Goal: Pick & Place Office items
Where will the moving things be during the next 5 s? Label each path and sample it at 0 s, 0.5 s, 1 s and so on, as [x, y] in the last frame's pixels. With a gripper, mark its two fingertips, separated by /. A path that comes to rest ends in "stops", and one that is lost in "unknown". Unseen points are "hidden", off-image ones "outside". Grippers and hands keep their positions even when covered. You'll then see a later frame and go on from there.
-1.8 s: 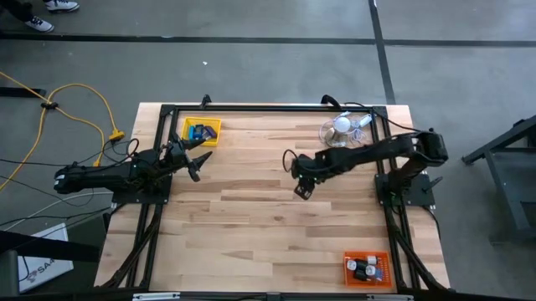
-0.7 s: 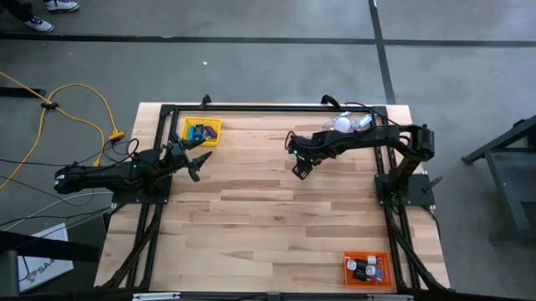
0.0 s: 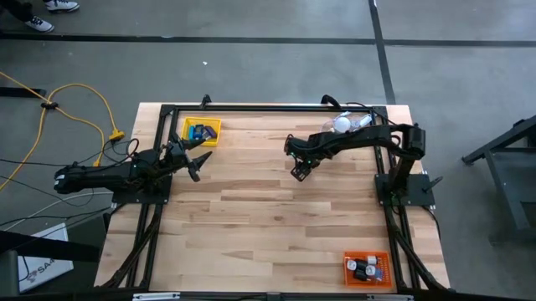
pink thread spool: hidden hidden hidden hidden hidden hidden hidden [349, 247] [359, 257] hidden hidden
robot's right gripper: [303, 168]/[309, 161] [302, 169]/[308, 162] [303, 167]/[307, 163] [303, 167]/[307, 163] [298, 168]/[302, 163] [306, 197]/[309, 191] [330, 231]/[332, 224] [349, 251]/[351, 244] [360, 262]/[363, 255] stops

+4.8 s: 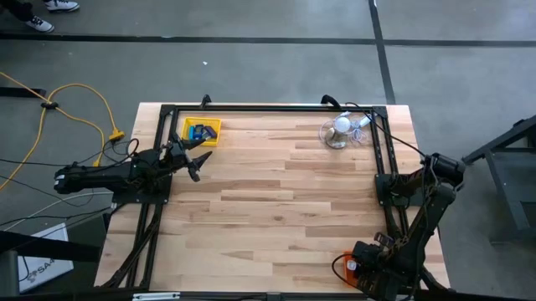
robot's right gripper: [362, 265]/[365, 258] [361, 266]/[365, 258] [361, 267]/[365, 257] [361, 267]/[365, 256] [360, 266]/[364, 256] [354, 264]/[358, 253] [327, 239]/[330, 229] [309, 202]/[312, 192] [308, 174]/[311, 164] [325, 163]/[328, 154] [336, 163]/[339, 154]

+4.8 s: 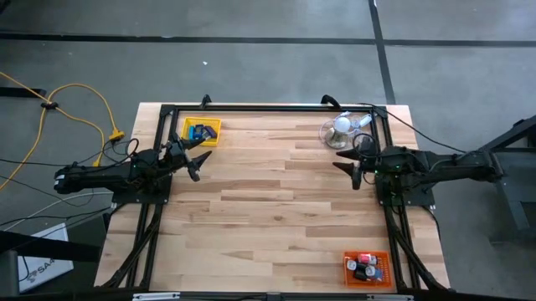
robot's left gripper: [205, 140]/[211, 151] [205, 140]/[211, 151] [205, 140]/[211, 151] [205, 140]/[211, 151] [205, 140]/[211, 151] [205, 140]/[211, 151] [205, 140]/[211, 151] [205, 140]/[211, 151] [205, 140]/[211, 151] [214, 171]/[213, 185] [215, 167]/[215, 181]
robot's right gripper: [332, 163]/[335, 154] [338, 166]/[339, 158] [337, 175]/[336, 166] [336, 178]/[335, 169] [335, 183]/[334, 173] stops

